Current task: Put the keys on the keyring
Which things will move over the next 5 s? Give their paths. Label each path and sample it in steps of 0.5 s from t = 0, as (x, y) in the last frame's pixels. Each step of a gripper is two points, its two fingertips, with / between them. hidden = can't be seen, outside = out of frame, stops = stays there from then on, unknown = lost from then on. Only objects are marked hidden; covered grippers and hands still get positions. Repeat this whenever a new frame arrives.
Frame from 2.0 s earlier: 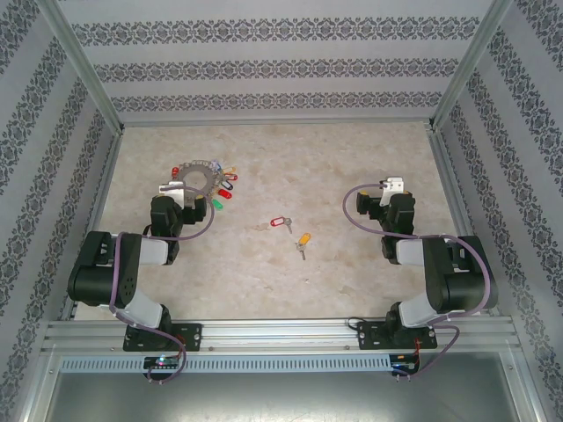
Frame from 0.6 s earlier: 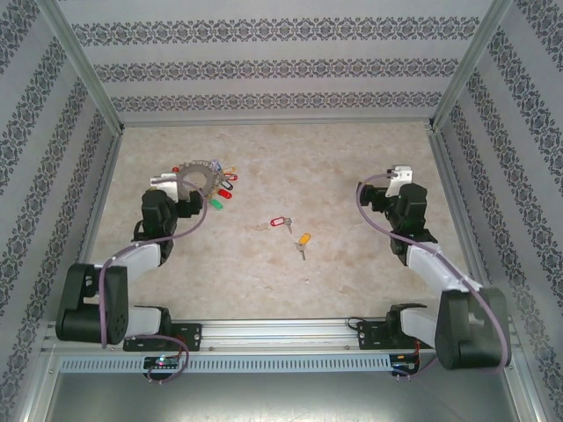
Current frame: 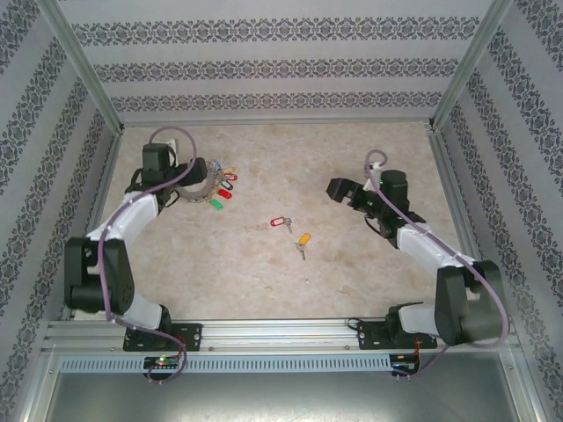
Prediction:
large metal keyring with tagged keys: (199, 181) (199, 181) (200, 182) (206, 192) (221, 219) (232, 238) (231, 238) (230, 237) (232, 237) (234, 237) (236, 236)
key with red tag: (281, 223) (281, 223) (286, 223) (315, 226) (358, 236) (360, 236) (360, 236) (360, 236) (360, 236) hidden hidden
robot's left gripper: (171, 171)/(200, 165) (193, 173)/(217, 164) (202, 184)/(221, 176) (212, 198)/(229, 191) (233, 225)/(252, 220) (228, 219)/(254, 216) (192, 226)/(218, 214) (205, 212)/(226, 202) (211, 224)/(229, 216) (213, 234)/(230, 226) (214, 236)/(231, 228)
robot's right gripper: (329, 184)/(348, 191) (270, 199)/(292, 202) (248, 216)/(271, 219) (280, 214)/(303, 221) (325, 218)/(348, 230) (297, 214)/(315, 218) (256, 247)/(272, 248) (239, 257)/(255, 260) (240, 250)/(254, 255) (247, 238)/(257, 245) (253, 234)/(257, 236)

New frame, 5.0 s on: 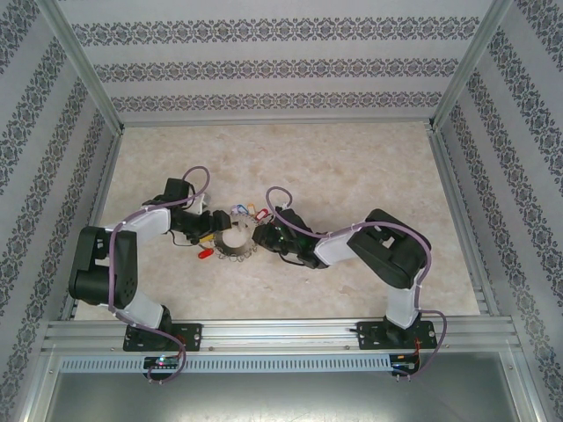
large metal keyring with tagged keys: (236, 236) (242, 228) (245, 200) (248, 194) (249, 186) (251, 184) (255, 190) (259, 196) (262, 200) stops
robot's left gripper: (214, 236)/(231, 228) (205, 224)/(227, 214) (220, 200)/(234, 190) (228, 182)/(231, 179) (223, 174)/(233, 168) (202, 182)/(219, 176) (211, 190)/(232, 187) (219, 204)/(239, 202) (212, 205)/(231, 205) (223, 206)/(242, 206) (210, 205)/(226, 205)
robot's right gripper: (254, 234)/(257, 236) (262, 225)/(262, 225) (268, 199)/(268, 199) (271, 191)/(271, 192) (275, 179)/(275, 179) (276, 180)/(276, 180) (278, 187)/(279, 187) (280, 191)/(281, 191) stops

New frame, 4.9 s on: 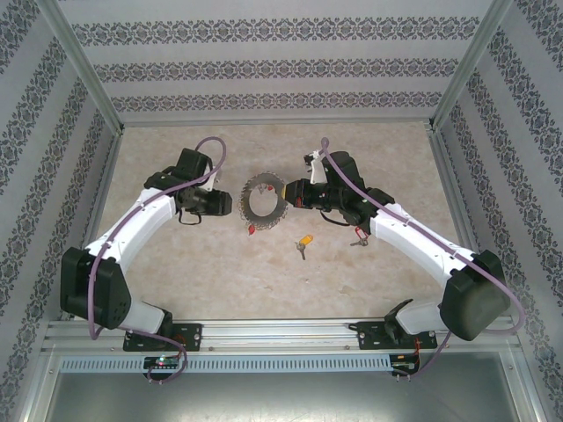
large metal keyring with tagged keys: (263, 201) (262, 192) (259, 181) (262, 174) (259, 169) (259, 172) (259, 173) (259, 175) stops
robot's left gripper: (212, 207)/(228, 208) (221, 195)/(243, 187) (241, 175)/(248, 169) (244, 166)/(246, 164) (239, 156)/(241, 156) (239, 160)/(240, 161) (243, 159)/(244, 160) (243, 159)/(244, 160) stops
robot's right gripper: (283, 193)/(284, 193) (284, 186)/(284, 186) (283, 175)/(284, 175) (288, 171)/(288, 172) (300, 170)/(306, 172) (322, 187)/(329, 182) (294, 211)/(297, 206) (287, 210)/(289, 206) (281, 205)/(283, 201) stops

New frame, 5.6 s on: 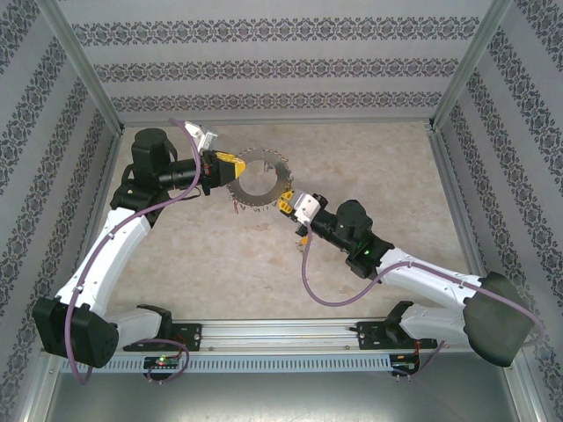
large metal keyring with tagged keys: (259, 178) (263, 195) (267, 212) (262, 231) (245, 251) (245, 254) (251, 253) (273, 251) (268, 248) (274, 222) (246, 246)
robot's left gripper: (243, 163)/(244, 165) (240, 163)/(241, 164) (235, 184)/(240, 184) (223, 206)/(238, 201) (194, 201)/(216, 197) (197, 206)/(219, 205) (204, 205)/(224, 208) (213, 201)/(229, 209) (218, 200)/(233, 211) (216, 203)/(232, 214) (178, 197)/(201, 200)
robot's right gripper: (279, 200)/(281, 196) (283, 197)/(283, 196) (284, 206)/(284, 206) (278, 209)/(278, 208) (258, 234)/(258, 234) (258, 249)/(258, 248) (262, 254)/(262, 253) (273, 231)/(273, 231) (274, 229)/(274, 229) (282, 201)/(282, 200) (251, 254)/(251, 253)

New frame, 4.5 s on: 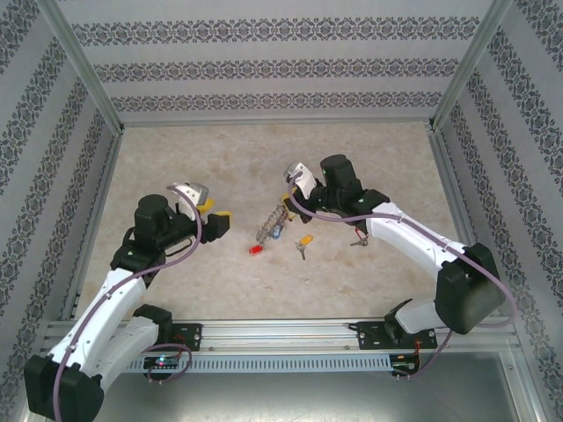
large metal keyring with tagged keys: (274, 222) (246, 246) (252, 236) (289, 236) (284, 239) (275, 243) (280, 244) stops
robot's left gripper: (215, 203)/(232, 214) (178, 197)/(201, 200) (196, 200)/(216, 205) (228, 198)/(241, 211) (256, 209)/(260, 222) (265, 219)/(268, 230) (265, 221)/(268, 231) (267, 223)/(269, 231) (268, 223)/(270, 230) (270, 230)/(270, 230) (269, 231)/(269, 231)
robot's right gripper: (282, 200)/(282, 200) (251, 254)/(251, 254) (265, 228)/(266, 228) (284, 213)/(284, 212) (282, 220)/(282, 219) (273, 223)/(273, 222) (271, 224)/(271, 224) (270, 225)/(270, 224) (270, 226)/(270, 226) (270, 228)/(270, 227) (277, 232)/(276, 225)

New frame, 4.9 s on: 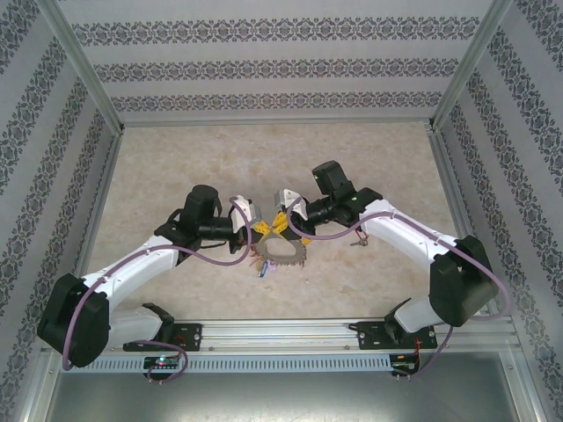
large metal keyring with tagged keys: (280, 249) (278, 248) (267, 251) (265, 244) (262, 237) (270, 244) (274, 245) stops
robot's left gripper: (270, 231)/(270, 231) (268, 229)/(268, 229) (267, 226)/(267, 226) (264, 223)/(264, 223) (264, 214)/(264, 214) (266, 225)/(266, 225) stops
robot's right gripper: (274, 233)/(274, 227) (282, 230)/(283, 217) (281, 239)/(281, 235) (278, 232)/(278, 232) (275, 228)/(275, 227) (287, 229)/(290, 218) (280, 216)/(280, 209) (275, 227)/(274, 218) (273, 231)/(271, 222) (271, 231)/(270, 225) (272, 231)/(271, 227)

